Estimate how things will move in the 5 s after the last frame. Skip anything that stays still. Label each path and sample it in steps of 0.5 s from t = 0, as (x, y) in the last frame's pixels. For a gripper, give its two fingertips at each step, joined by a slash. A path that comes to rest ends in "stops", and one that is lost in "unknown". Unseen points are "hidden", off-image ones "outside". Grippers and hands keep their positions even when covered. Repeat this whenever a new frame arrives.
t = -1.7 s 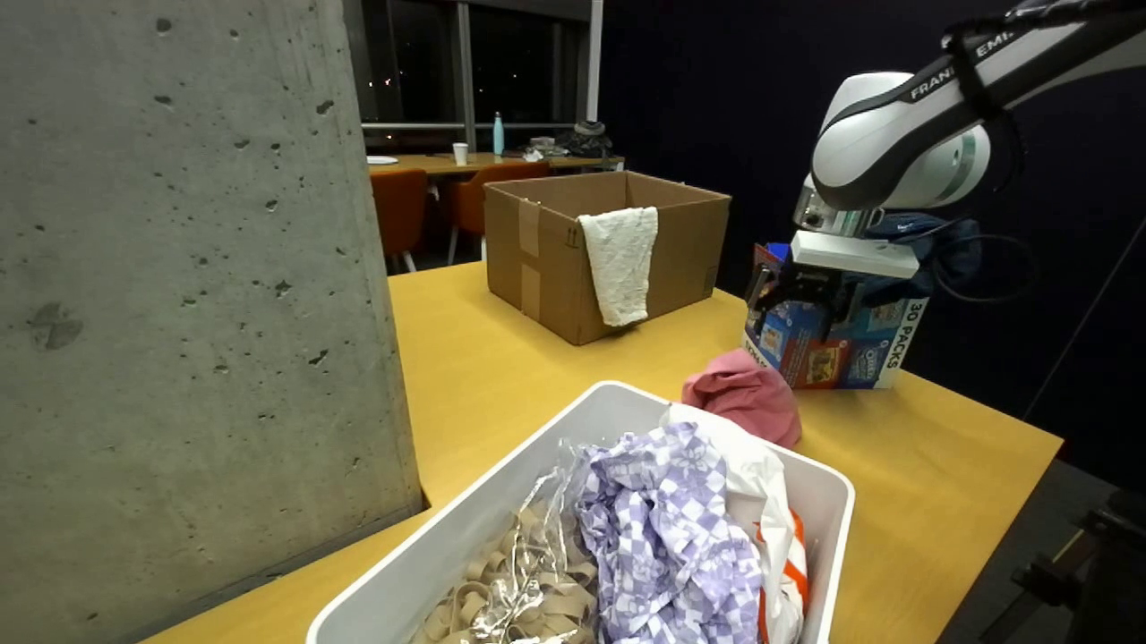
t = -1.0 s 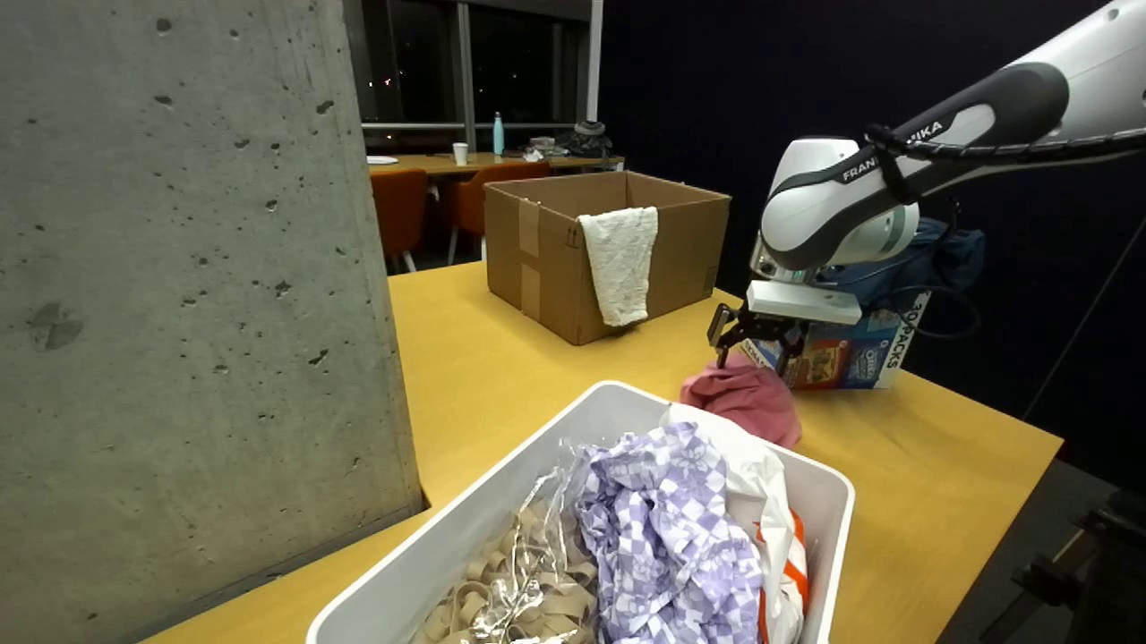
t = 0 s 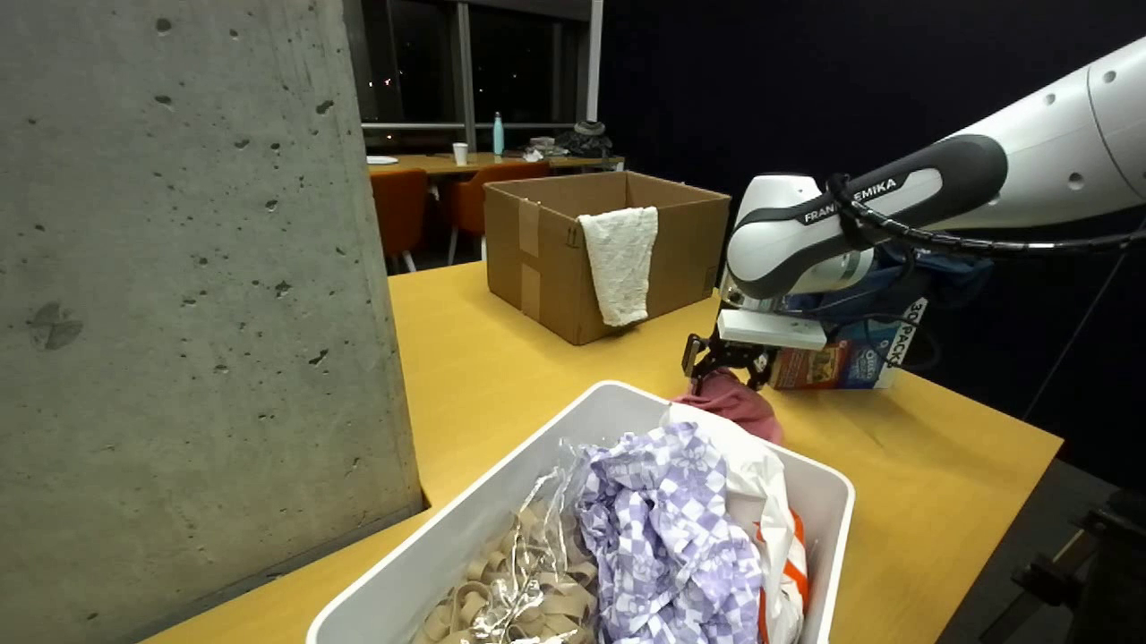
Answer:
pink cloth: (727, 413) (729, 415) (729, 413) (731, 414) (741, 419) (750, 421) (759, 424) stops
gripper: (746, 401)/(697, 397) (726, 403)/(706, 401) (722, 400)/(709, 399) (740, 399)/(697, 396) (761, 417)/(704, 413) (798, 418)/(734, 415) (833, 422)/(763, 418) (851, 430)/(780, 427) (863, 405)/(794, 403) (854, 361)/(789, 358) (828, 374)/(768, 370)

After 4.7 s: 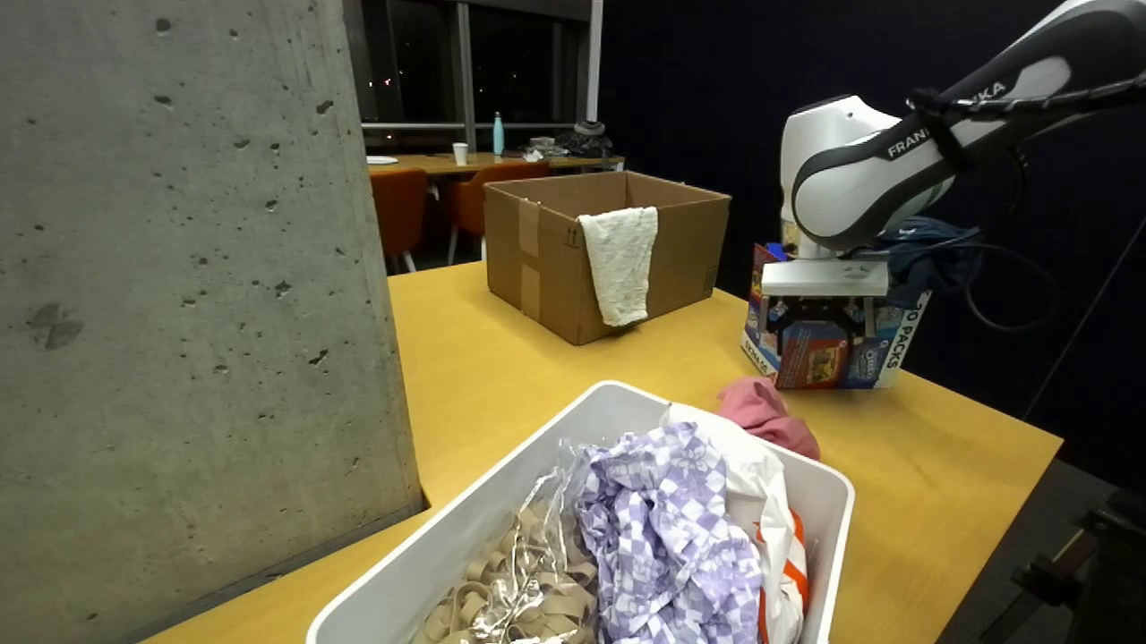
pink cloth: (766, 426) (766, 426) (766, 426) (766, 426) (766, 426) (764, 425) (757, 420) (759, 410) (776, 398) (826, 398) (887, 353)
gripper: (847, 355)/(784, 352) (820, 382)/(761, 379) (793, 368)/(736, 364) (782, 381)/(726, 376) (781, 390)/(726, 386) (769, 402)/(718, 398) (765, 401)/(718, 397) (767, 375)/(720, 374) (799, 338)/(746, 338) (852, 310)/(800, 303) (899, 302)/(854, 287)

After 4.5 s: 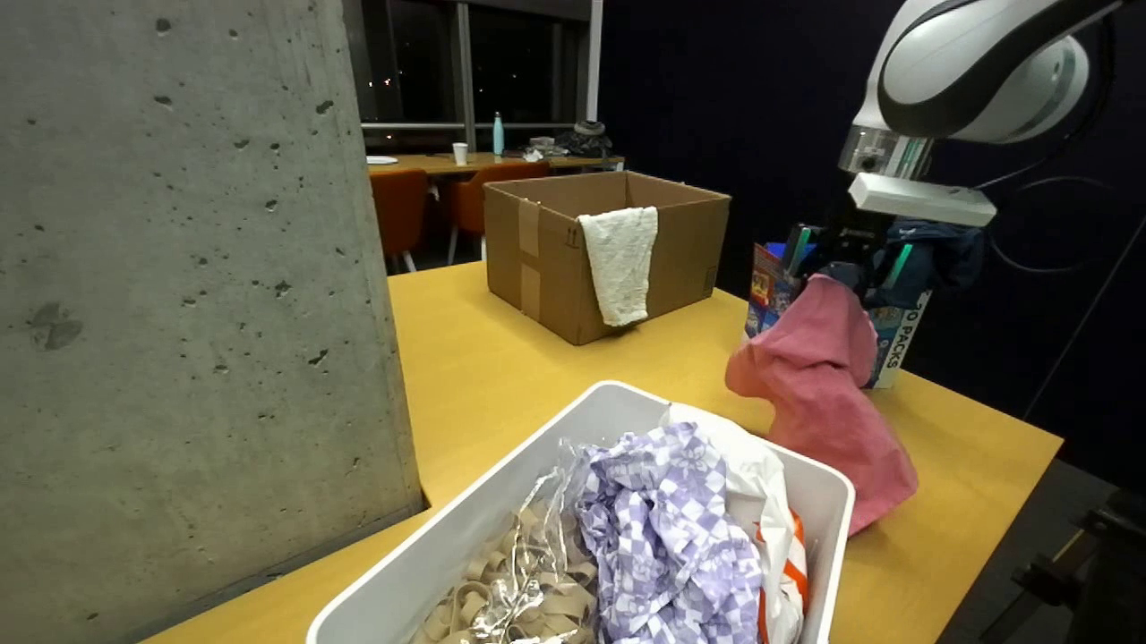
pink cloth: (822, 401) (883, 356) (945, 311) (1001, 261) (1024, 201) (982, 232) (948, 267) (934, 284) (934, 287) (925, 279) (924, 277)
gripper: (848, 310)/(796, 304) (895, 304)/(850, 289) (972, 235)/(921, 215) (1052, 134)/(991, 114) (1098, 71)/(1031, 60) (1025, 124)/(968, 119) (951, 202)/(903, 199) (894, 243)/(852, 240) (881, 266)/(835, 263) (902, 234)/(853, 230) (910, 178)/(859, 173)

